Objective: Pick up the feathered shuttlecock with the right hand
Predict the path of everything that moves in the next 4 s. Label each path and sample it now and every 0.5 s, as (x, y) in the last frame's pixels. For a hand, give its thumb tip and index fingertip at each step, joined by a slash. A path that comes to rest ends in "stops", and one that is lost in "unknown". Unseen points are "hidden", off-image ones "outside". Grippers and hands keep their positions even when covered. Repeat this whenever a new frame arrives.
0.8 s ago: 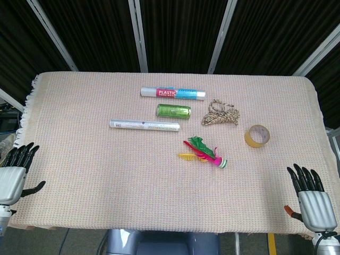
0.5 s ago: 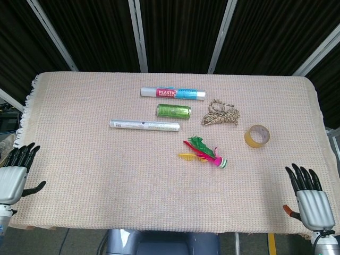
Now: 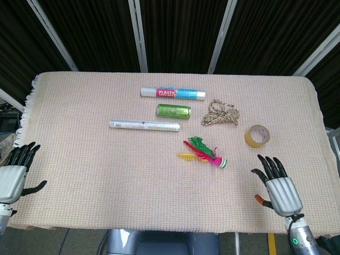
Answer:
colorful feathered shuttlecock: (204, 153) (204, 153) (204, 153) (204, 153) (204, 153) (206, 151) (232, 144) (253, 140) (256, 147)
left robot hand: (46, 181)/(40, 145) (46, 181)/(39, 146) (41, 178)/(33, 143) (36, 176)/(25, 141) (30, 175)/(17, 140) (31, 176)/(19, 141) (33, 178)/(22, 143) (35, 180)/(25, 145) (38, 180)/(29, 145)
right robot hand: (256, 196)/(251, 171) (225, 177)/(219, 156) (209, 167)/(202, 147) (192, 166)/(184, 149) (189, 160)/(183, 147) (193, 157)/(188, 147) (231, 152)/(227, 139) (262, 150)/(259, 135) (262, 162)/(261, 146)

